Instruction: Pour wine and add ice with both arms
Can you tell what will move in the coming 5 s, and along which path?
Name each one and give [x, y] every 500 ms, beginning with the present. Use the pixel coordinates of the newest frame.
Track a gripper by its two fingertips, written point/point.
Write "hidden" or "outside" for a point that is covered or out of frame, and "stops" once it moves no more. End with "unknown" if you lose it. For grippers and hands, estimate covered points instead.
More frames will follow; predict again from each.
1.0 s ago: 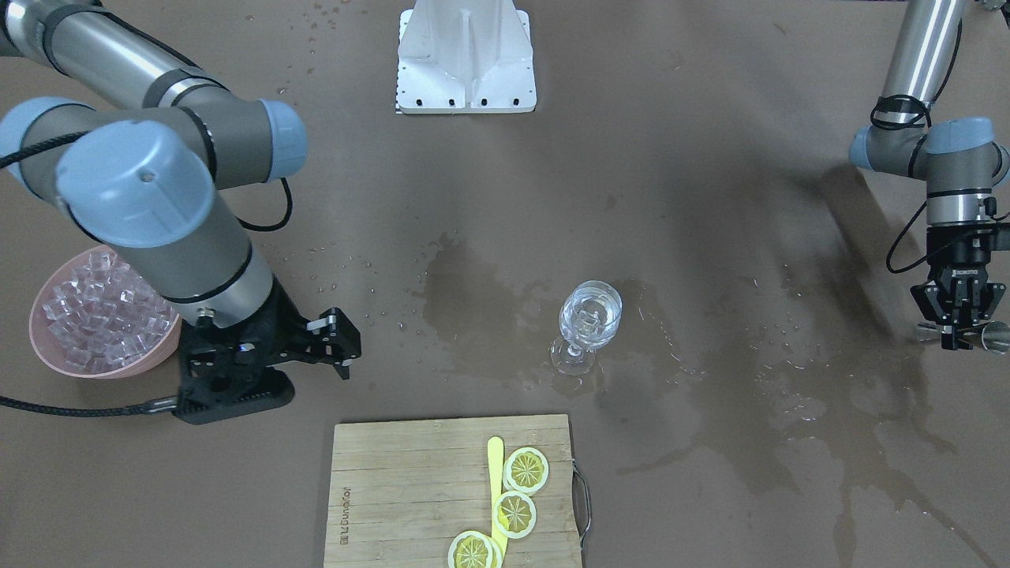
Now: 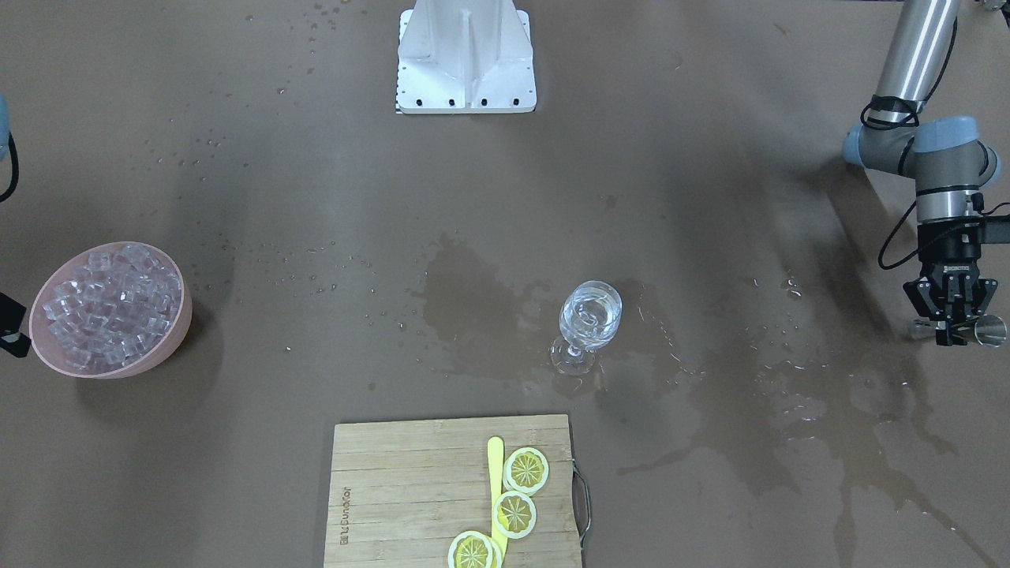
robot's left gripper: [958, 345]/[946, 345] [953, 343]/[941, 344] [953, 343]/[939, 344] [955, 342]/[934, 343] [961, 335]/[929, 335] [975, 310]/[926, 308] [978, 279]/[926, 273] [979, 267]/[930, 257] outside/[985, 268] outside outside
robot's right gripper: [25, 350]/outside outside outside outside outside outside outside stops

